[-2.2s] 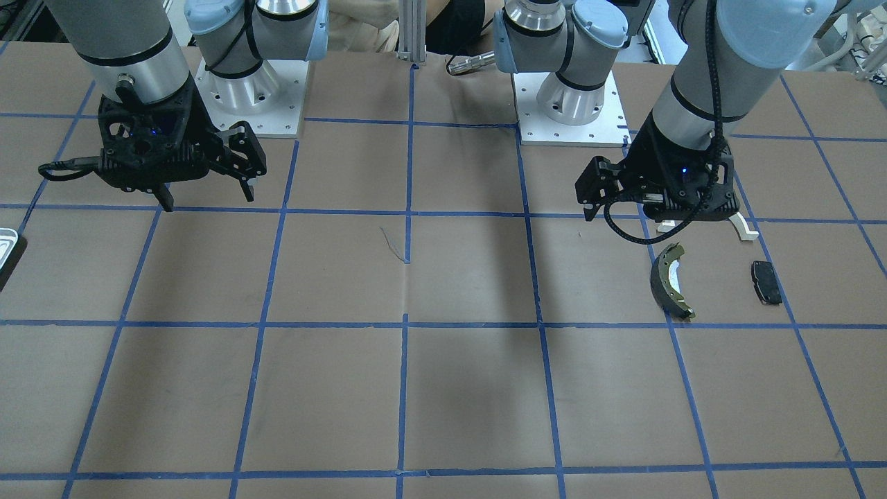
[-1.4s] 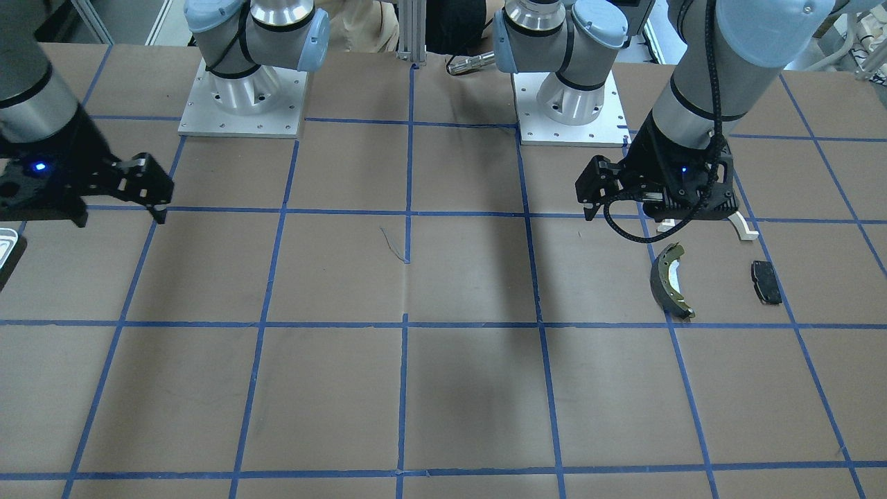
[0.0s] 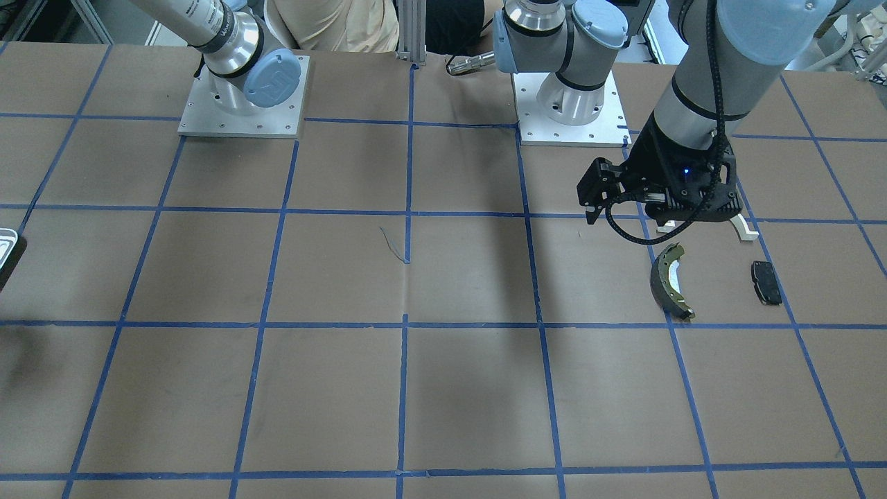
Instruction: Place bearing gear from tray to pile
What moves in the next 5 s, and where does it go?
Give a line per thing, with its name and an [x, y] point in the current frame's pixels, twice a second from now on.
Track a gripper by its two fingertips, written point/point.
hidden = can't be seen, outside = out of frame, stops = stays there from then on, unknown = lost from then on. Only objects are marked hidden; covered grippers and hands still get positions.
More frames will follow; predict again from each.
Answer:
robot's right gripper: outside outside outside outside outside outside outside [153, 352]/[138, 354] [331, 329]/[317, 329] [427, 282]/[415, 279] [451, 278]/[435, 275]

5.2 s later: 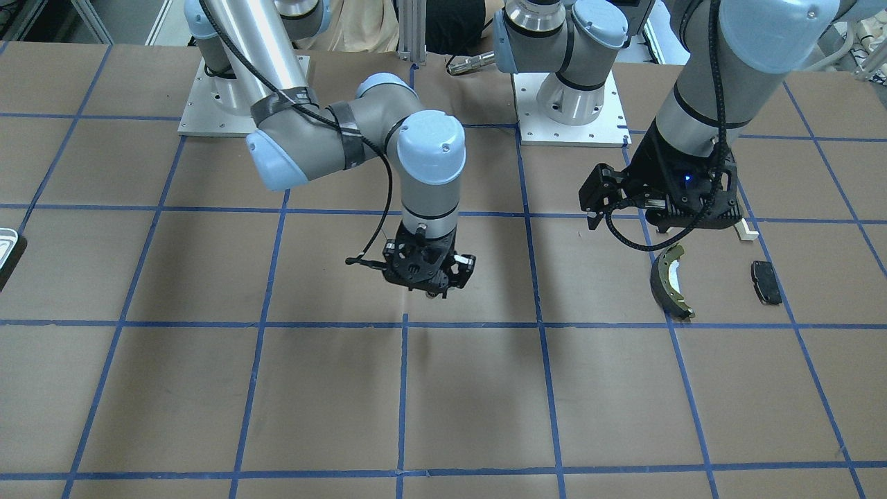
robot's left gripper: [655, 228]/[592, 226] [643, 253]/[581, 252] [556, 283]/[497, 281] [489, 306]/[436, 301] [473, 305]/[427, 299] [457, 295]/[418, 291] [451, 293]/[424, 290] [445, 301]/[432, 299] [509, 329]/[496, 328] [669, 330]/[655, 328] [738, 302]/[725, 301]
robot's right gripper: [440, 293]/[413, 288] [279, 353]/[217, 352] [80, 339]/[4, 355] outside outside outside outside outside outside outside outside

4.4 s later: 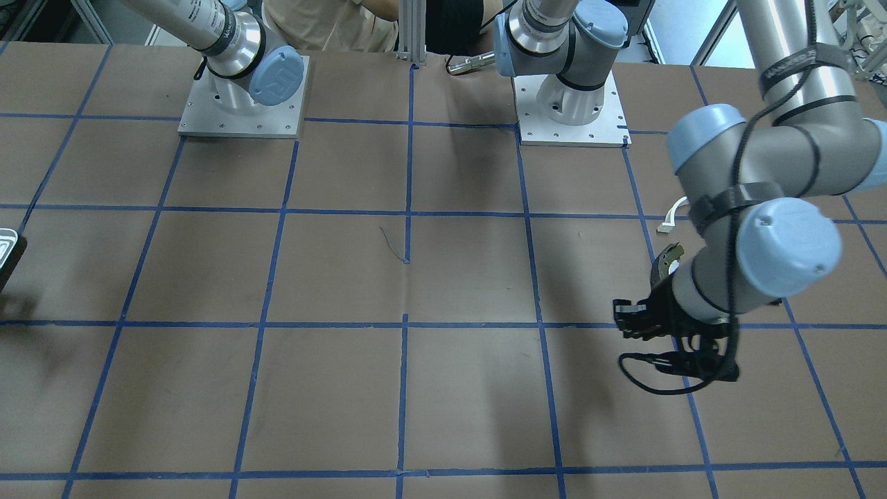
robot's left gripper: [637, 333]/[622, 332] [735, 307]/[722, 306] [746, 295]/[734, 294] [729, 292]/[718, 290] [713, 288]/[702, 287] [724, 289]/[698, 285] [759, 297]/[714, 293] [744, 303]/[692, 301] [659, 309]/[605, 307] [548, 309]/[495, 305] [488, 301]/[439, 296]
robot's right gripper: outside outside outside [112, 292]/[96, 299] [266, 292]/[251, 296] [370, 296]/[356, 298] [424, 279]/[411, 280] [439, 275]/[414, 278] [342, 278]/[281, 281] [287, 200]/[218, 199] [281, 194]/[212, 193]

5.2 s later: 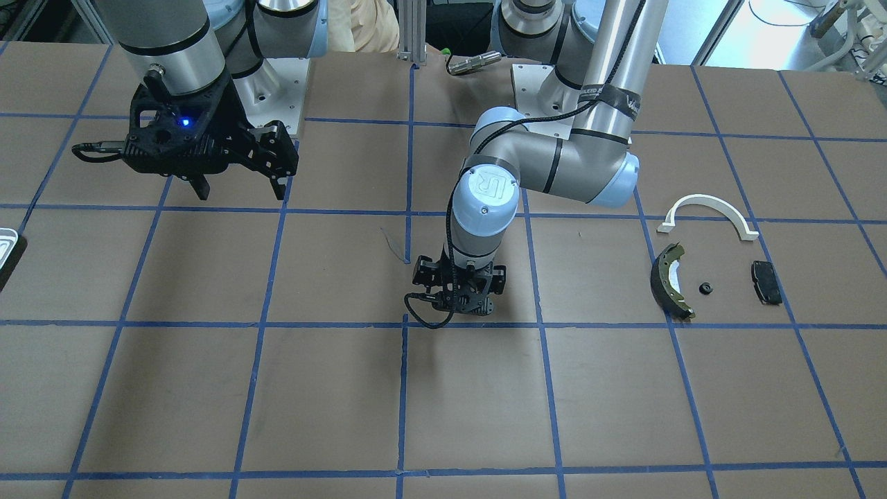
robot's left gripper: [478, 296]/[430, 290] [470, 288]/[426, 283] [461, 287]/[433, 285] [445, 286]/[445, 286] [448, 288]/[448, 288] [461, 284]/[432, 282] [465, 281]/[428, 278] [452, 280]/[439, 280] [468, 294]/[455, 294] [597, 308]/[583, 308] [738, 288]/[725, 287]
robot's right gripper: [279, 195]/[209, 195] [270, 195]/[199, 193] [263, 194]/[191, 191] stops

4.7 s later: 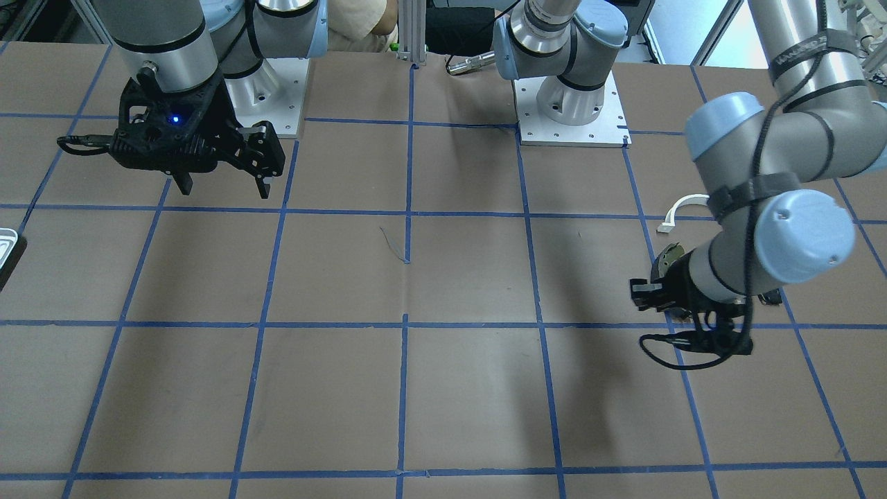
robot's left gripper: [652, 305]/[638, 304] [756, 284]/[743, 283] [746, 288]/[735, 287] [725, 286]/[714, 284] [722, 285]/[711, 283] [723, 287]/[712, 286] [739, 290]/[704, 286] [752, 288]/[704, 284] [740, 275]/[685, 271] [684, 254]/[622, 249] [650, 224]/[586, 222]

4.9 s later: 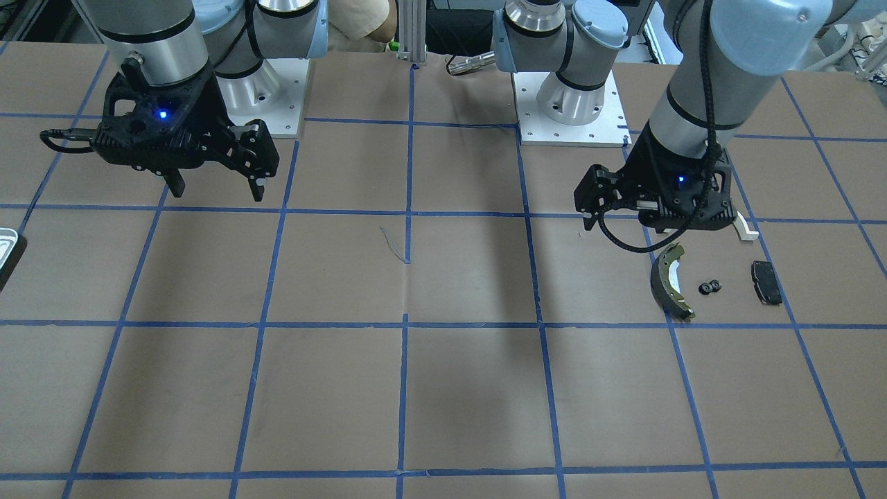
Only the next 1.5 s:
robot's left gripper: [654, 229]/[590, 227] [643, 201]/[578, 198] stops

